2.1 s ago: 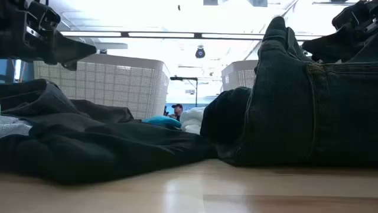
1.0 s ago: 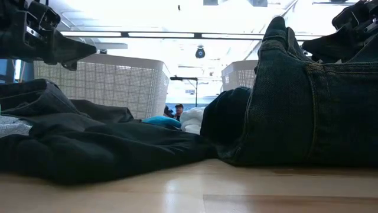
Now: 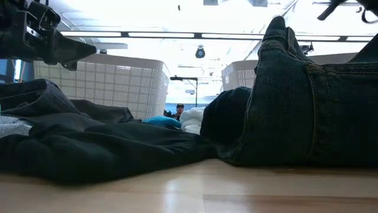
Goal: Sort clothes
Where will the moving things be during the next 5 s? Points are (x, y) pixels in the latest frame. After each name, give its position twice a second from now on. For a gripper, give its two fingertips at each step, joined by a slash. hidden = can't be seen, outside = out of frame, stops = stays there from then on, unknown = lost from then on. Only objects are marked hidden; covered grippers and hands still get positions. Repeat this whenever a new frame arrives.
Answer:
white garment: (201, 121) (201, 121) (201, 121) (201, 122) (202, 124) (204, 119) (214, 92) (213, 61) (203, 26) (220, 21) (255, 36)
robot's left gripper: (96, 50)/(96, 50) (96, 50)/(96, 50) (97, 50)/(97, 50) (97, 50)/(97, 50) (97, 50)/(97, 50) (97, 50)/(97, 50) (97, 50)/(97, 50) (97, 50)/(97, 50) (97, 50)/(97, 50) (97, 37)/(97, 37) (98, 39)/(98, 39)
robot's right gripper: outside outside outside (213, 36)/(223, 50) (214, 115)/(230, 114) (220, 147)/(224, 146) (215, 77)/(215, 78) (227, 1)/(227, 1) outside outside outside

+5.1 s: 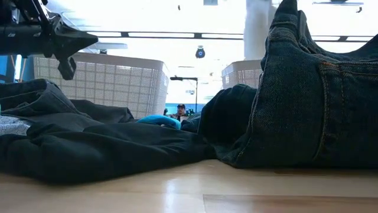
white garment: (262, 38) (266, 74) hidden hidden hidden hidden hidden hidden hidden hidden hidden
dark gray garment: (58, 111) (58, 111) (58, 111) (58, 111) (58, 111) (58, 111) (58, 111) (58, 111) (58, 111) (74, 88) (95, 60)
robot's left gripper: (98, 39)/(98, 39) (98, 42)/(98, 42) (98, 43)/(98, 43) (99, 41)/(99, 41) (98, 32)/(98, 32) (99, 48)/(99, 48) (89, 68)/(86, 64) (90, 90)/(84, 89) (90, 115)/(86, 119) (81, 136)/(80, 137) (89, 65)/(89, 65)
robot's right gripper: (261, 3)/(261, 3) (279, 85)/(279, 85) (288, 116)/(288, 116) (286, 104)/(294, 103) (259, 41)/(266, 43) (246, 15)/(250, 23) (240, 20)/(245, 29) (238, 18)/(241, 26) (237, 17)/(241, 26) (237, 17)/(241, 25) (227, 6)/(231, 16)

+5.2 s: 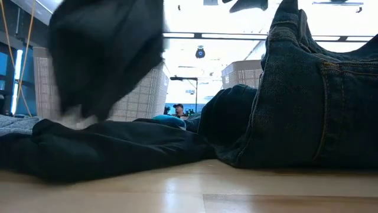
dark gray garment: (103, 49) (112, 48) (117, 47) hidden hidden hidden hidden hidden hidden hidden hidden
dark blue jeans: (303, 105) (303, 105) (303, 105) (303, 105) (303, 105) (303, 105) (303, 105) (303, 105) (303, 105) (279, 113) (255, 121)
robot's left gripper: (105, 7)/(105, 7) outside (112, 49)/(112, 49) (121, 87)/(121, 87) (110, 74)/(114, 74) (119, 80)/(122, 80) (129, 59)/(130, 59) (131, 25)/(132, 24) (133, 14)/(133, 13) (133, 12)/(133, 11) (136, 8)/(136, 7)
robot's right gripper: (224, 2)/(228, 12) (220, 1)/(226, 11) outside/(224, 7) outside/(224, 4) outside/(225, 0) outside outside outside/(282, 21) (251, 53)/(232, 80) (285, 126)/(257, 133) (259, 120)/(258, 120)

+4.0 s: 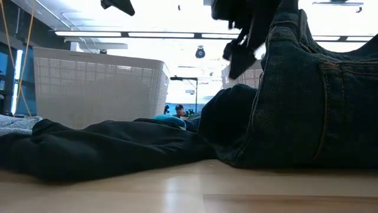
dark blue jeans: (303, 105) (279, 113) (255, 121) (221, 114) (190, 84) (196, 82) (186, 67) (178, 20) (143, 33) (117, 60) (116, 74)
large black garment: (97, 151) (97, 150) (96, 149) (95, 145) (95, 139) (98, 138) (101, 137) stops
robot's left gripper: (133, 14)/(133, 13) (133, 12)/(133, 11) (136, 8)/(136, 7) outside (188, 9)/outside (220, 27)/(223, 8) outside outside outside (119, 53)/(119, 53) (103, 80)/(106, 82)
robot's right gripper: (251, 53)/(232, 80) (285, 126)/(257, 133) (259, 120)/(258, 120) (242, 21)/(242, 22) outside outside outside outside outside outside outside

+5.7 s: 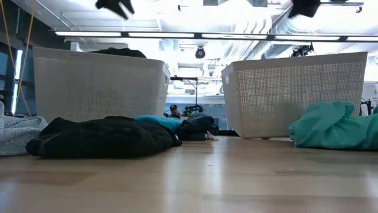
mint green garment: (337, 128) (337, 128) (337, 128) (335, 133) (310, 109) (272, 68) (236, 6) (289, 41) hidden hidden hidden
robot's left gripper: (129, 17)/(135, 12) outside outside outside outside (173, 4)/outside outside stops
robot's right gripper: (295, 4)/(291, 19) (317, 38)/(316, 48) (329, 110)/(339, 109) (328, 152)/(336, 150) (319, 137)/(319, 137) (265, 21)/(265, 22) outside (278, 16)/(279, 17) (276, 81)/(277, 81) (290, 118)/(292, 117) (282, 78)/(291, 77)

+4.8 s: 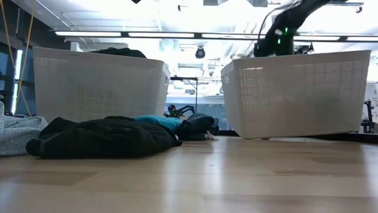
small black garment with tag: hidden hidden hidden hidden hidden hidden (361, 83) (286, 40) (207, 8) (179, 5) (156, 3)
robot's right gripper: (282, 99)/(288, 97) (273, 39)/(282, 44) outside/(287, 2) outside outside outside outside (272, 23)/(273, 26) outside outside outside

